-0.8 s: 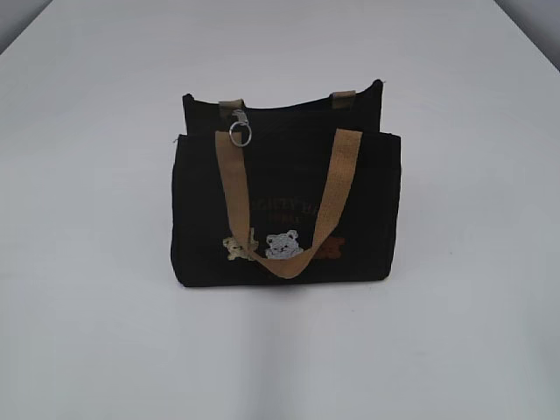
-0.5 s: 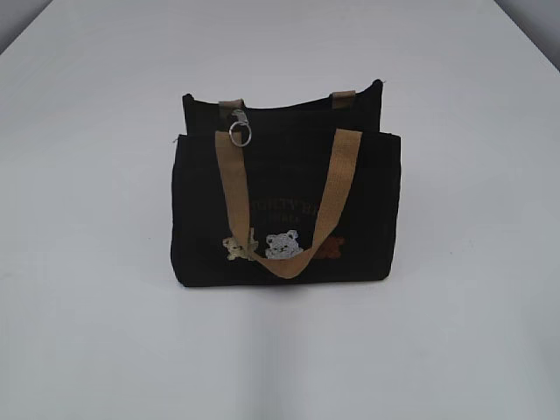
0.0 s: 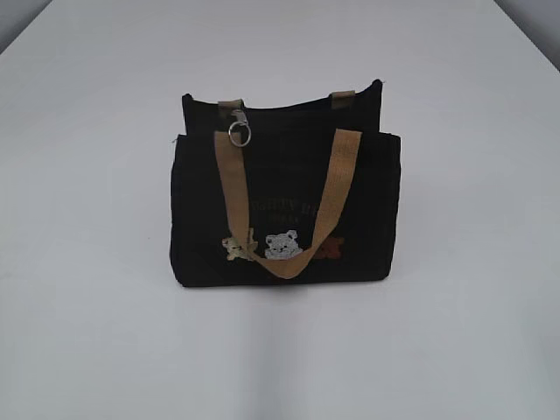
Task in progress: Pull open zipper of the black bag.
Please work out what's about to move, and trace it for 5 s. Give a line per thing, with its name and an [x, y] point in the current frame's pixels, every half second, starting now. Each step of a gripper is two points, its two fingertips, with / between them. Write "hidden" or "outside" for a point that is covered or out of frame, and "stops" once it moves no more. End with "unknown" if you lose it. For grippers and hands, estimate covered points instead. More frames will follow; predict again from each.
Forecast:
metal ring zipper pull: [240, 129] [240, 129] [241, 129] [243, 129] [265, 126] [300, 123] [333, 122] [365, 124] stops
robot's left gripper: outside [1, 81]/[26, 92] [163, 186]/[180, 213] [212, 194]/[214, 197] [212, 194]/[214, 197] [211, 193]/[213, 196] [213, 194]/[215, 197] [172, 204]/[186, 209] outside outside outside
robot's right gripper: outside outside outside [493, 136]/[524, 122] [263, 88]/[287, 98] [231, 124]/[236, 126] [389, 118]/[389, 118] [439, 137]/[474, 135] outside outside outside

